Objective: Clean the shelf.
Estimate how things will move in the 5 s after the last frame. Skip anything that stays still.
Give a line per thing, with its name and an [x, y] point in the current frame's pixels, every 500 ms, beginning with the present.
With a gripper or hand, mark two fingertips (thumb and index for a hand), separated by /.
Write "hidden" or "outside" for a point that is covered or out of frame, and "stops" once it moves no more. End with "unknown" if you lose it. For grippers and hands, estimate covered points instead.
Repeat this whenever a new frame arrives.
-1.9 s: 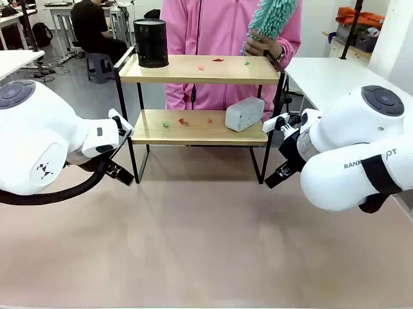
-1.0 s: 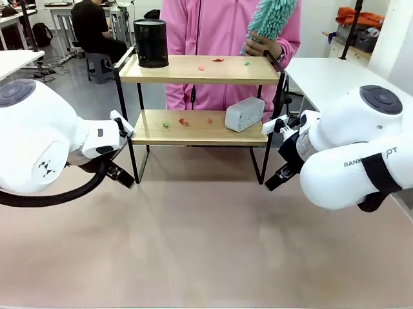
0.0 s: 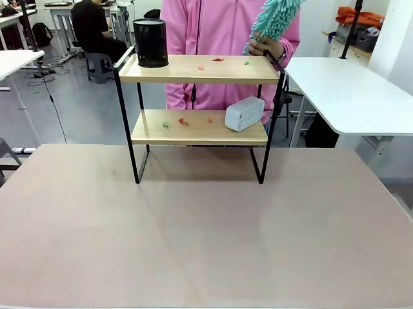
teal microfiber duster: [279, 14] [295, 47] [311, 79] [311, 80] [312, 81] [312, 82] [312, 82] [313, 82] [314, 82] [333, 77] [371, 88]
hand on the right: [263, 32]/[255, 34] outside outside outside outside [288, 81]/[290, 100] [288, 81]/[290, 100] [287, 81]/[290, 100] [287, 81]/[290, 100] [292, 102]/[289, 118] outside
robot's right gripper: outside outside outside outside [365, 103]/[368, 62] [336, 115]/[335, 79] [330, 106]/[329, 87] [329, 95]/[329, 90] [330, 96]/[330, 91] [332, 96]/[332, 92] outside

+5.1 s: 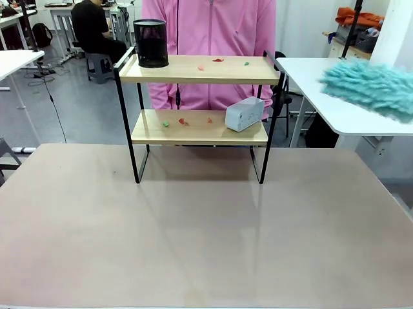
teal microfiber duster: [384, 95] [390, 129] [393, 142] [393, 140] [394, 138] [394, 101] [382, 43] [353, 39] [324, 36] [295, 33] [291, 40]
black mesh pen holder: [152, 43] [152, 43] [153, 39] [156, 33] [166, 24] [193, 11] [193, 15] [197, 20] [210, 14] [223, 9] [227, 7]
hand on the left: outside outside outside outside [182, 23]/[151, 5] [200, 4]/[191, 1] [200, 7]/[191, 4] [203, 11]/[196, 8] [215, 7]/[212, 4] [226, 3]/[228, 0] [230, 2]/[233, 2]
robot's right gripper: outside outside outside outside outside outside outside outside [389, 76]/[386, 75] [325, 61]/[321, 61] [323, 69]/[318, 68]

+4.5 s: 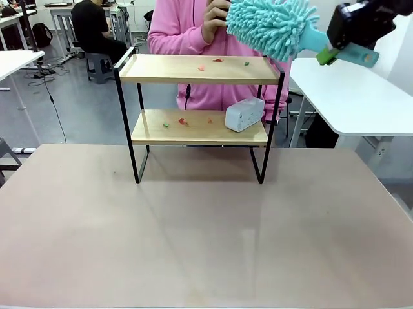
teal microfiber duster: [295, 33] [291, 40] [288, 46] [271, 52] [249, 57] [222, 68] [239, 111] [271, 87] [357, 31] [390, 99] [383, 133]
black mesh pen holder: [223, 9] [227, 7] [231, 5] [230, 4] [228, 5] [225, 5] [224, 6] [224, 5] [224, 6] [225, 6] [218, 10]
red paper scrap: [218, 60] [218, 60] [218, 60] [218, 60] [212, 61] [165, 71] [143, 197] [139, 194] stops
orange paper scrap: [201, 68] [201, 68] [201, 68] [201, 68] [201, 68] [174, 80] [176, 206] stops
green paper scrap: [247, 63] [247, 63] [247, 63] [245, 62] hidden hidden [191, 198] [195, 203] stops
hand on the left: [226, 3]/[228, 0] [230, 2]/[233, 2] [234, 1]/[237, 4] [233, 1]/[237, 3] [230, 1]/[234, 5] [228, 1]/[232, 6] [226, 1]/[230, 6] [226, 1]/[230, 6] [227, 2]/[230, 7] [227, 1]/[231, 6] [222, 6]/[220, 8]
robot's right gripper: [325, 61]/[321, 61] [323, 69]/[318, 68] [306, 71]/[301, 71] [290, 77]/[285, 76] [268, 84]/[263, 84] [259, 97]/[255, 96] [331, 122]/[333, 121] [337, 106]/[340, 105] outside outside outside

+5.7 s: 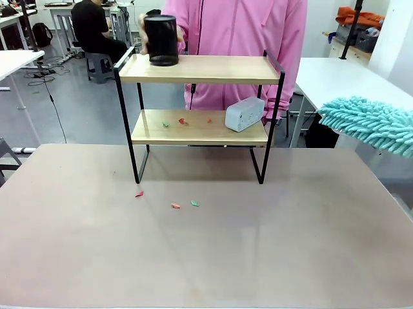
teal microfiber duster: [385, 129] [385, 129] [385, 129] [385, 129] [377, 146] [344, 160] [309, 140] [297, 139] [277, 137] [266, 123] [250, 122]
white power strip: [245, 114] [245, 114] [239, 105] [221, 60] [200, 10] [189, 10] [187, 8] [194, 5] [208, 3] [213, 3] [214, 3]
hand on the left: [181, 36]/[142, 17] [198, 61]/[182, 51] [220, 89]/[244, 87] [205, 58]/[226, 54] [188, 12]/[207, 4] [180, 12]/[198, 3] [177, 10]/[195, 2] [185, 6]/[203, 0] [199, 4]/[217, 0] [204, 3]/[222, 0] [206, 3]/[223, 0]
robot's right gripper: outside outside outside outside outside outside [347, 179]/[346, 177] [346, 183]/[345, 182] [305, 167]/[302, 166] [290, 154]/[286, 153] [263, 154]/[260, 153]

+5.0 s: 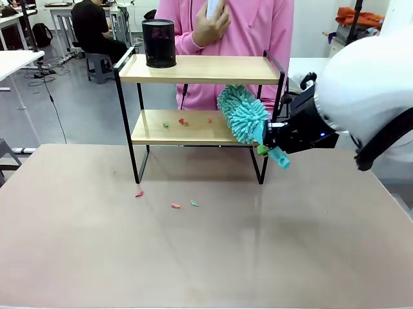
teal microfiber duster: [250, 122] [241, 127] [224, 127] [205, 126] [195, 141] [221, 170] [243, 159] [308, 138] [374, 117] [400, 105] [400, 103]
white power strip: [214, 3] [214, 3] [214, 3] [214, 3] [215, 3] [216, 3] [217, 5] [218, 5] [219, 5] [220, 5] [225, 27]
green paper scrap: [166, 124] [166, 124] [165, 124] [164, 124] [139, 136] hidden [142, 189] stops
red paper scrap: [183, 122] [183, 122] [177, 124] [169, 126] [146, 137] hidden [150, 190] stops
orange paper scrap: [209, 120] [209, 120] hidden hidden hidden hidden [162, 189] stops
hand on the left: [206, 3]/[223, 0] [206, 3]/[224, 0] [206, 3]/[224, 0] [206, 3]/[225, 0] [207, 3]/[225, 0] [209, 3]/[226, 0] [209, 4]/[227, 1] [210, 3]/[228, 0] [211, 3]/[229, 0] [212, 3]/[230, 0] [214, 24]/[233, 28]
robot's right gripper: [263, 154]/[260, 153] [253, 160]/[249, 158] [232, 159]/[228, 157] [225, 153]/[221, 152] [223, 164]/[220, 164] [278, 182]/[277, 182] [314, 176]/[315, 175] outside outside outside outside

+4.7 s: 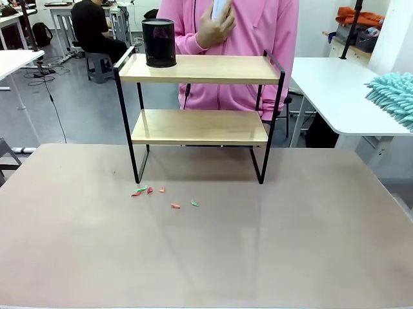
teal microfiber duster: [400, 103] [400, 103] [400, 103] [376, 85] [348, 146] [333, 172] [304, 184] [274, 195] stops
white power strip: [220, 6] [228, 41] [233, 103] [236, 109] [238, 112] stops
hand on the left: [212, 4]/[230, 1] [215, 37]/[234, 46] [230, 87]/[234, 100] [234, 92]/[231, 102] [231, 88]/[223, 90] outside outside outside outside outside outside
robot's left gripper: outside outside outside outside/[11, 130] [54, 134]/[76, 153] [54, 131]/[76, 149] [136, 150]/[153, 167] [180, 172]/[189, 186] [191, 205]/[203, 211] [203, 228]/[204, 227] [206, 216]/[209, 217]
robot's right gripper: outside outside outside outside outside outside [409, 198]/outside [379, 193]/[384, 192] stops

